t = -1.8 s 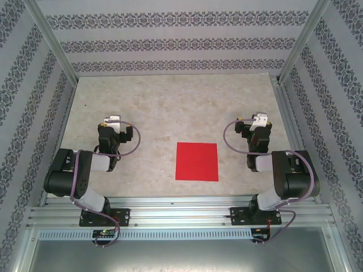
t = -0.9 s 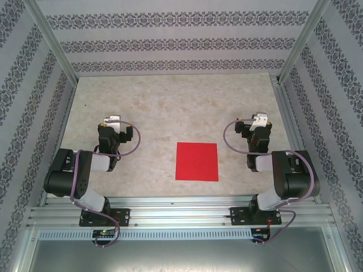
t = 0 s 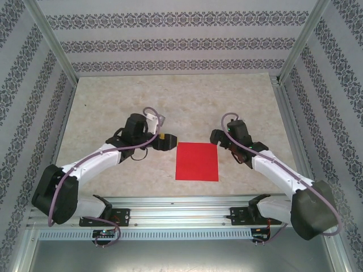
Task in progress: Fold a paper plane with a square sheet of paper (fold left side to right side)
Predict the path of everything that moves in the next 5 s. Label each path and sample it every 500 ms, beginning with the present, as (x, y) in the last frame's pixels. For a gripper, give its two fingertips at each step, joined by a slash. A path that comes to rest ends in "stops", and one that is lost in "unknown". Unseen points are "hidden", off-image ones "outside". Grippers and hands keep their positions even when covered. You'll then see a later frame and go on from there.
red square paper sheet: (197, 162) (197, 162) (197, 162) (193, 162) (195, 156) (201, 140) (200, 126) (195, 135) (190, 143) (189, 147) (189, 149)
robot's left gripper: (165, 137)/(177, 140) (182, 164)/(194, 166) (183, 168)/(195, 170) (183, 168)/(195, 170) (179, 154)/(191, 156) (166, 129)/(174, 129) (175, 122)/(178, 125) (184, 125)/(184, 125) (176, 140)/(176, 140) (166, 153)/(167, 153) (174, 147)/(180, 145)
robot's right gripper: (215, 134)/(233, 140) (202, 147)/(221, 152) (198, 151)/(216, 155) (190, 155)/(205, 159) (197, 155)/(202, 157) (204, 131)/(206, 132) (201, 120)/(201, 119) (198, 119)/(199, 118) (211, 126)/(221, 128) (193, 151)/(198, 152) (193, 149)/(198, 151)

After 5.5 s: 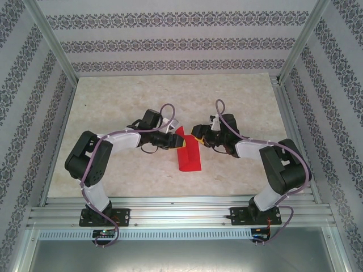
robot's left gripper: (181, 147)/(185, 146) (182, 148)/(186, 147) (175, 146)/(182, 145) (174, 154)/(185, 153) (175, 154)/(186, 153) (175, 154)/(186, 154) (175, 154)/(186, 154) (177, 154)/(188, 154) (181, 155)/(191, 155) stops
robot's right gripper: (190, 133)/(194, 138) (184, 135)/(186, 138) (189, 137)/(189, 137) (194, 141)/(194, 141) (203, 135)/(207, 138) (208, 142)/(212, 144) stops

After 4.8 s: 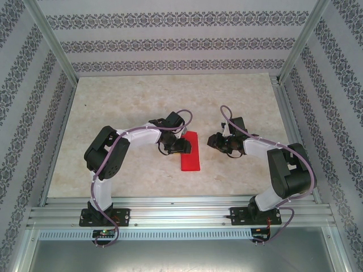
robot's right gripper: (208, 143)/(212, 146) (208, 143)/(212, 146) (206, 143)/(211, 145) (202, 146)/(205, 148) (201, 146)/(205, 148) (201, 147)/(205, 148) (200, 147)/(204, 149) (196, 150)/(198, 151) (195, 151)/(197, 152) stops

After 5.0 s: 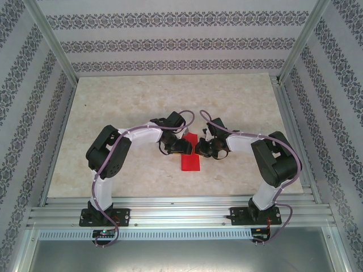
robot's left gripper: (180, 154)/(189, 154) (183, 145)/(188, 145) (183, 151)/(188, 151) (180, 154)/(185, 154) (180, 154)/(185, 154) (180, 154)/(185, 154) (181, 155)/(186, 156) (181, 161)/(186, 163) (183, 166)/(189, 168) (182, 162)/(187, 163) (185, 158)/(189, 158)
robot's right gripper: (195, 153)/(196, 154) (194, 153)/(196, 153) (195, 153)/(196, 153) (195, 153)/(196, 153) (192, 143)/(193, 144) (186, 139)/(188, 140) stops

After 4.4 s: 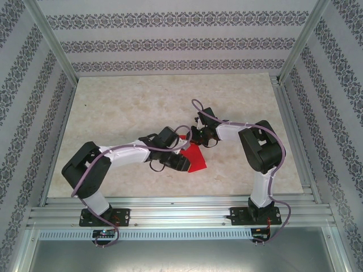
robot's left gripper: (184, 168)/(189, 169) (186, 157)/(189, 157) (185, 159)/(189, 159) (185, 159)/(188, 159) (184, 159)/(188, 159) (184, 159)/(190, 159) (185, 153)/(191, 152) (182, 148)/(188, 147) (188, 147)/(192, 146) (185, 146)/(190, 146) (182, 140)/(188, 140)
robot's right gripper: (187, 141)/(188, 141) (187, 141)/(188, 141) (187, 139)/(190, 140) (195, 149)/(197, 149) (197, 161)/(199, 161) stops

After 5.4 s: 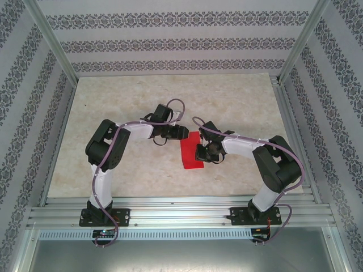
robot's left gripper: (181, 136)/(188, 136) (175, 131)/(182, 130) (186, 139)/(192, 139) (185, 143)/(190, 143) (185, 143)/(190, 143) (185, 143)/(190, 143) (185, 143)/(190, 143) (181, 142)/(187, 142) (171, 133)/(178, 133) (170, 137)/(176, 137) (176, 146)/(181, 146)
robot's right gripper: (198, 160)/(199, 160) (198, 160)/(199, 160) (198, 159)/(199, 160) (194, 154)/(196, 154) (181, 162)/(183, 162) (182, 165)/(183, 165) (183, 173)/(184, 172) (184, 172)/(186, 171) (179, 162)/(181, 162) (185, 142)/(189, 143) (182, 134)/(184, 135)

